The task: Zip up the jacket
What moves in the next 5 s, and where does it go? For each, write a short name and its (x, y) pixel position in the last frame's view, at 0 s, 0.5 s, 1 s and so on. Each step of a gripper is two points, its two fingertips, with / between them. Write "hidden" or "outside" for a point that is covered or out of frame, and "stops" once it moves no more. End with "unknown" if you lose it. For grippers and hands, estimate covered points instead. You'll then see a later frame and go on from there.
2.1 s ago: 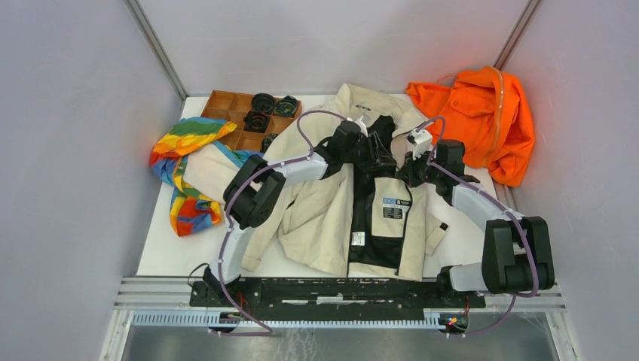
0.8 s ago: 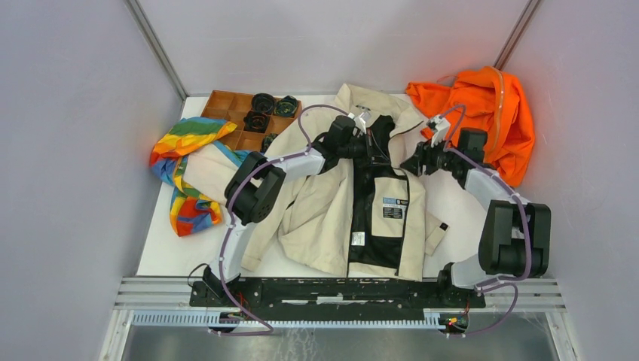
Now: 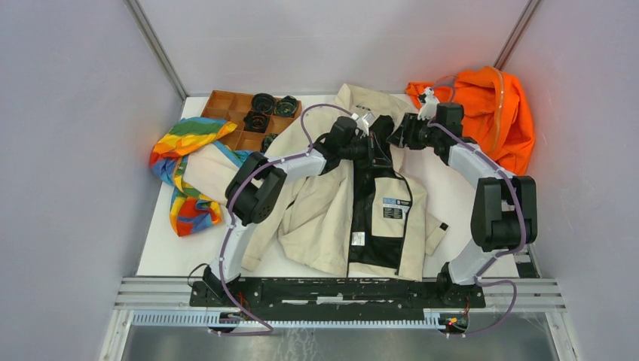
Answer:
robot's left gripper: (392, 165)/(392, 165) (394, 166)/(394, 166) (399, 167)/(399, 167) (400, 165)/(400, 165) (401, 182)/(401, 182) (399, 199)/(399, 199) (395, 210)/(395, 210) (396, 215)/(396, 215) stops
robot's right gripper: (389, 140)/(400, 140) (391, 141)/(397, 142) (397, 128)/(397, 128) (403, 111)/(403, 111) (406, 102)/(406, 102) (405, 103)/(405, 103) (405, 105)/(405, 105) (407, 104)/(407, 104) (397, 113)/(411, 111) (400, 136)/(417, 125) (400, 167)/(417, 164)

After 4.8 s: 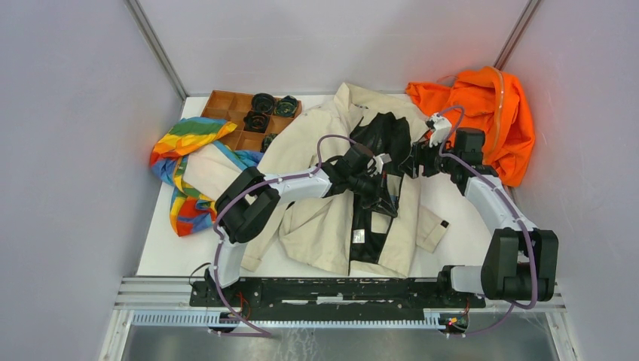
robot's left gripper: (397, 215)/(397, 215) (399, 216)/(399, 216) (402, 220)/(402, 220) (402, 222)/(402, 222) (401, 223)/(401, 223) (399, 226)/(399, 226) (393, 230)/(393, 230) (389, 240)/(389, 240) (387, 244)/(387, 244) (382, 249)/(382, 249) (381, 249)/(381, 249)
robot's right gripper: (400, 166)/(416, 160) (398, 173)/(416, 173) (407, 176)/(408, 176) (409, 175)/(409, 175) (412, 172)/(412, 172) (412, 161)/(412, 161) (411, 151)/(411, 151) stops

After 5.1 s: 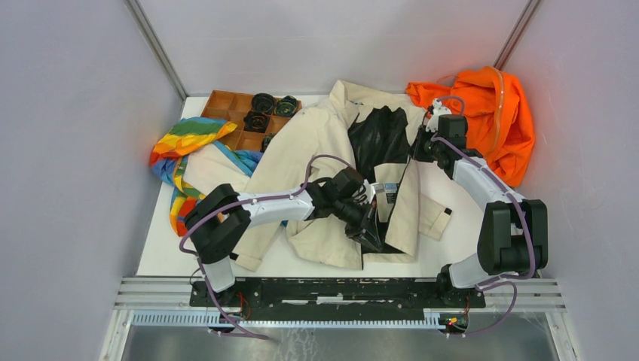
robot's left gripper: (381, 250)/(381, 250) (383, 251)/(383, 251) (383, 251)/(383, 251) (383, 251)/(383, 251) (384, 251)/(384, 251) (385, 250)/(385, 250) (384, 251)/(384, 251) (377, 248)/(387, 247) (376, 215)/(386, 219) (345, 178)/(364, 186) (314, 170)/(335, 177)

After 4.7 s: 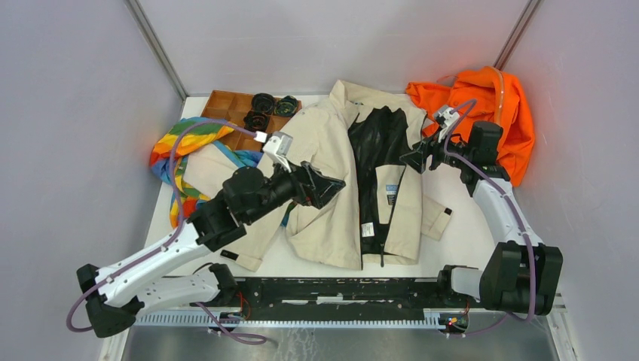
robot's left gripper: (323, 172)/(344, 180) (313, 171)/(335, 177) (311, 171)/(334, 177) (312, 172)/(334, 177) (323, 178)/(344, 183) (338, 182)/(359, 187) (344, 183)/(363, 183) (344, 183)/(362, 179) stops

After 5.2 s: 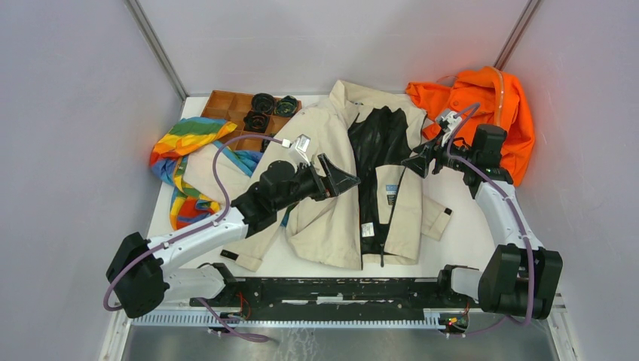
robot's left gripper: (342, 183)/(358, 179) (337, 181)/(352, 174) (339, 170)/(352, 164) (351, 160)/(361, 156) (364, 184)/(378, 184) (350, 166)/(367, 167) (374, 180)/(386, 180) (395, 191)/(407, 192) (396, 193)/(408, 194) (407, 194)/(407, 194) (403, 182)/(403, 182)
robot's right gripper: (403, 161)/(414, 149) (403, 162)/(414, 151) (404, 164)/(416, 150) (404, 168)/(415, 150) (405, 176)/(417, 161) (408, 166)/(421, 148) (418, 171)/(436, 156) (419, 172)/(438, 159) (419, 172)/(437, 160) (421, 172)/(441, 160) (422, 175)/(442, 162)

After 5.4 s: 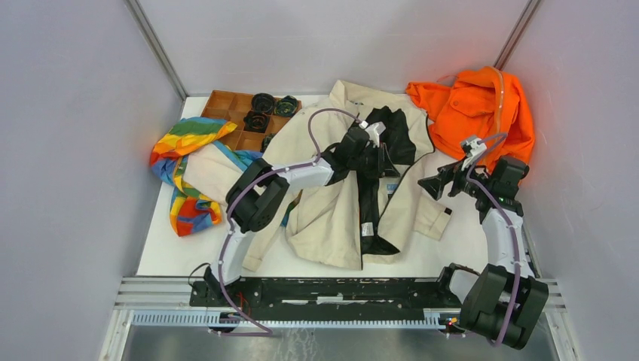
robot's left gripper: (398, 175)/(400, 175) (371, 142)/(385, 145) (359, 114)/(375, 107) (359, 60)/(366, 35) (360, 61)/(367, 31) (348, 54)/(352, 20) (335, 19)/outside (331, 7)/outside (325, 98)/(339, 84) (327, 148)/(341, 140) (351, 173)/(366, 175)

